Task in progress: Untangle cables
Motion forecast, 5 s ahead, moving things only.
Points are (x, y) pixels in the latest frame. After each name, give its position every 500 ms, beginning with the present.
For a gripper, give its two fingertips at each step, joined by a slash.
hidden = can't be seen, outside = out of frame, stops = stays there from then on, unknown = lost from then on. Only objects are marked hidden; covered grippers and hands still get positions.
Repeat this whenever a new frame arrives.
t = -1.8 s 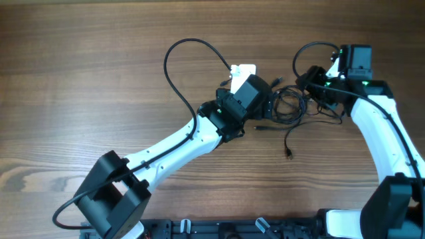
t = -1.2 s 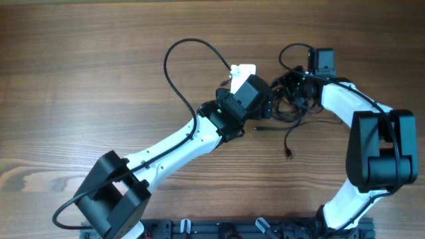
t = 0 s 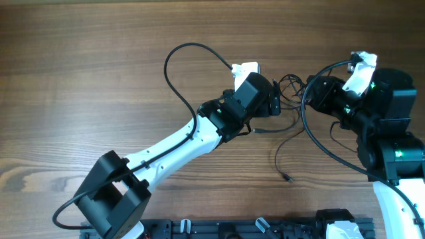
black cable with USB plug: (292, 118) (292, 115) (293, 105) (304, 113) (291, 106) (287, 103) (271, 96) (246, 92) (198, 86) (254, 82) (254, 92)
thin black cable: (288, 101) (291, 99) (286, 95) (292, 102) (279, 99) (278, 96) (263, 89) (240, 88) (191, 89) (245, 84) (249, 91)
long thin black cable: (283, 103) (284, 104) (279, 102) (284, 103) (271, 99) (269, 97) (256, 89) (234, 88) (188, 93) (239, 87) (245, 94)
robot's left gripper: (245, 95)/(278, 94) (271, 105)/(296, 113) (223, 112)/(248, 108) (207, 79)/(233, 72) (251, 64)/(273, 86) (268, 56)/(268, 56) (233, 51)/(233, 51) (249, 53)/(249, 53) (160, 23)/(160, 23) (271, 34)/(271, 34) (260, 35)/(260, 35)
robot's right gripper: (309, 78)/(310, 79) (292, 81)/(292, 81) (334, 42)/(334, 42) (308, 37)/(308, 37) (279, 40)/(280, 40) (277, 43)/(277, 43) (308, 67)/(322, 81) (257, 65)/(275, 84) (321, 88)/(337, 109) (302, 93)/(316, 106) (265, 93)/(284, 87)

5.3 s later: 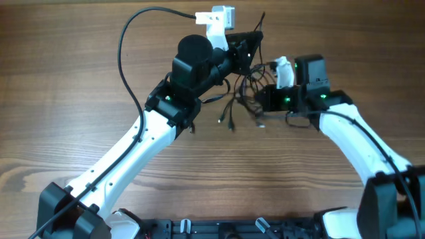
black cable with USB plug: (253, 92) (304, 103) (272, 126) (276, 121) (276, 123) (276, 123) (273, 125) (265, 118) (260, 114) (259, 116) (258, 118)
thin black cable: (248, 90) (307, 90) (278, 110) (284, 106) (292, 108) (291, 108) (291, 112) (284, 105) (280, 101) (281, 104) (282, 106)
long thin black cable: (244, 93) (292, 96) (268, 113) (274, 110) (282, 113) (282, 113) (282, 116) (277, 108) (274, 103) (276, 106) (277, 108)
robot's left gripper: (260, 34)/(260, 34) outside (216, 45)/(231, 41) (239, 71)/(268, 68) (247, 87)/(277, 86) (211, 74)/(242, 70) (209, 74)/(239, 70) (217, 81)/(247, 78) (243, 84)/(268, 88) stops
robot's right gripper: (256, 96)/(257, 95) (322, 110)/(323, 110) (280, 87)/(281, 86) (299, 93)/(323, 113) (318, 112)/(331, 125) (304, 93)/(312, 103) (295, 107)/(301, 109) (285, 104)/(286, 104) (281, 87)/(286, 87) (288, 88)/(295, 89) (278, 94)/(281, 94)

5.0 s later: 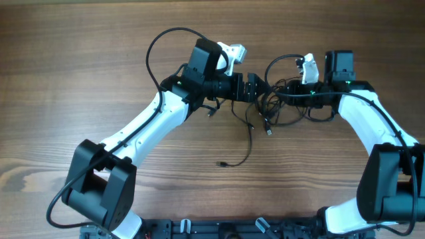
black cable with USB plug: (258, 118) (259, 120) (259, 121) (259, 124) (259, 126) (237, 112) (209, 94) (204, 101) (203, 103) (201, 101) (194, 93)
thin black cable: (282, 106) (287, 111) (289, 113) (288, 114) (289, 115) (299, 105) (312, 92) (298, 95) (295, 96) (286, 97) (260, 98)
long thin black cable: (277, 108) (281, 112) (282, 114) (281, 116) (282, 117) (287, 109) (292, 98) (288, 101) (286, 102) (278, 102) (257, 107)
robot's left gripper: (243, 84)/(268, 88) (243, 86)/(267, 89) (241, 86)/(266, 89) (247, 92)/(266, 98) (267, 104)/(278, 114) (214, 94)/(214, 94) (101, 92)/(101, 92) (96, 74)/(96, 74) (117, 74)/(117, 74) (119, 79)/(119, 79) (127, 79)/(127, 79)
robot's right gripper: (278, 94)/(281, 94) (286, 97)/(306, 101) (291, 102)/(295, 103) (281, 110)/(281, 110) (287, 113)/(287, 113) (336, 84)/(336, 84) (408, 82)/(408, 82) (327, 61)/(348, 76) (272, 96)/(285, 111) (262, 112)/(262, 112) (252, 103)/(252, 103)

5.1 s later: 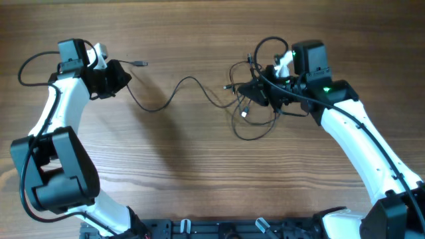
black cable with USB plug: (193, 92) (207, 92) (203, 110) (203, 106) (260, 95) (332, 82) (404, 69) (418, 66) stops
robot's left gripper: (132, 77)/(132, 77) (173, 68)/(173, 68) (204, 76)/(204, 76) (208, 76)/(208, 75) (186, 100)/(198, 72) (183, 100)/(196, 72) (183, 100)/(196, 72) (183, 100)/(196, 72) (183, 100)/(196, 72) (183, 100)/(196, 72) (172, 104)/(186, 77)
robot's right gripper: (239, 86)/(239, 86) (233, 92)/(233, 92) (198, 87)/(201, 87) (200, 92)/(200, 92) (366, 26)/(366, 27) outside outside (293, 61)/(316, 77) (256, 75)/(280, 85) (254, 89)/(267, 85) (253, 99)/(265, 91)

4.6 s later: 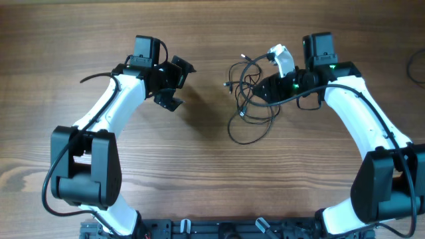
thin black cable: (252, 98) (253, 98) (251, 100) (256, 100) (262, 101) (265, 102) (268, 104) (270, 106) (261, 103) (266, 104) (309, 118)
long thin black cable: (252, 108) (253, 108) (249, 112) (249, 113) (251, 113) (255, 113) (258, 115) (260, 117) (246, 107) (207, 98) (159, 112)
robot's left gripper: (183, 100)/(196, 72) (156, 108)/(174, 81) (154, 95)/(180, 73) (204, 101)/(232, 88) (211, 94)/(241, 91) (235, 90)/(259, 95) (244, 90)/(267, 100) (248, 91)/(267, 103) (268, 98)/(268, 98) (112, 62)/(112, 62) (76, 74)/(76, 74)
robot's right gripper: (254, 91)/(266, 85) (253, 95)/(264, 87) (259, 91)/(260, 90) (255, 108)/(270, 100) (267, 108)/(267, 108) (271, 102)/(271, 102) (271, 102)/(271, 102) (277, 99)/(277, 99) (277, 99)/(277, 99) (350, 109)/(350, 109) (411, 104)/(411, 104)

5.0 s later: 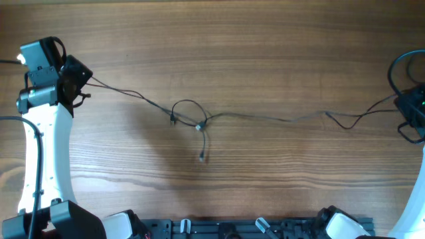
thin black cable: (309, 118) (296, 103) (287, 118) (287, 117) (294, 91) (346, 50) (372, 59) (373, 69) (366, 64) (354, 55) (353, 52)
long thin black cable: (159, 112) (164, 110) (171, 115) stops
robot's left gripper: (76, 74)/(76, 74) (127, 75)/(128, 74) (117, 87)/(142, 67) stops
robot's right gripper: (411, 104)/(411, 104) (317, 80)/(318, 81) (263, 109)/(276, 109) (253, 115)/(268, 110) (270, 69)/(270, 69) outside (367, 48)/(371, 50) (356, 35)/(378, 43) (342, 49)/(342, 49) (330, 28)/(359, 40) (193, 103)/(214, 121)

